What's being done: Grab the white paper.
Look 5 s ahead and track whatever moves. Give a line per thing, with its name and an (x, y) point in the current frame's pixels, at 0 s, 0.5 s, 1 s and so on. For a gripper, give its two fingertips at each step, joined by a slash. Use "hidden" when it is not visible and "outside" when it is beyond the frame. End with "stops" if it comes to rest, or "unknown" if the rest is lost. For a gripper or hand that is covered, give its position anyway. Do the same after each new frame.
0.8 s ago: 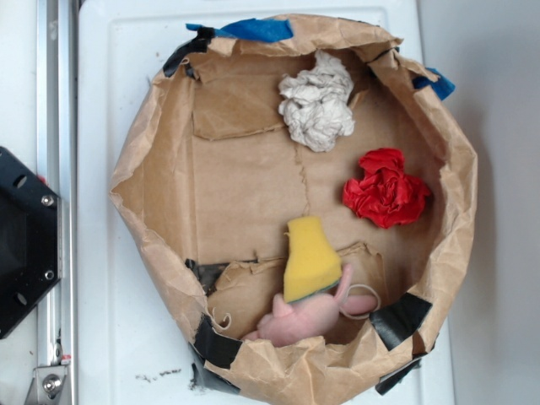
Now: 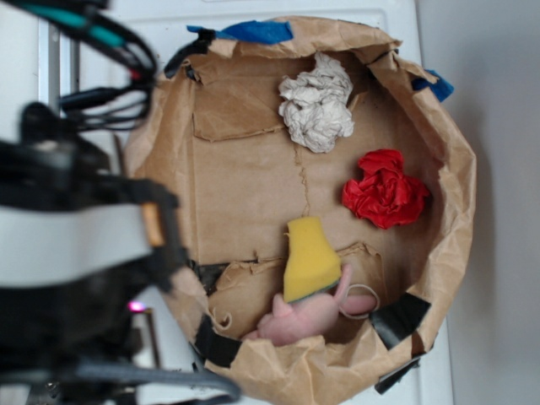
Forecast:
black robot gripper: (118, 160)/(145, 311) (172, 141)/(190, 272) (227, 121)/(234, 233) (271, 104)/(271, 201) (276, 97)/(274, 196) (294, 96)/(290, 191) (307, 82)/(301, 170) (317, 70)/(306, 153) (320, 71)/(303, 148) (320, 73)/(298, 145) (318, 84)/(297, 140)

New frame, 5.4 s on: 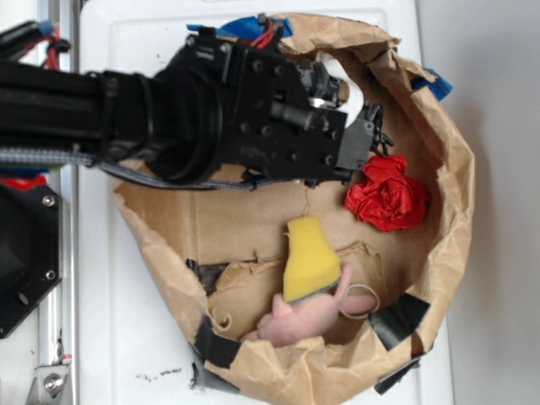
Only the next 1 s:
black robot gripper: (312, 103)/(300, 133) (302, 114)/(290, 146) (274, 145)/(259, 181)

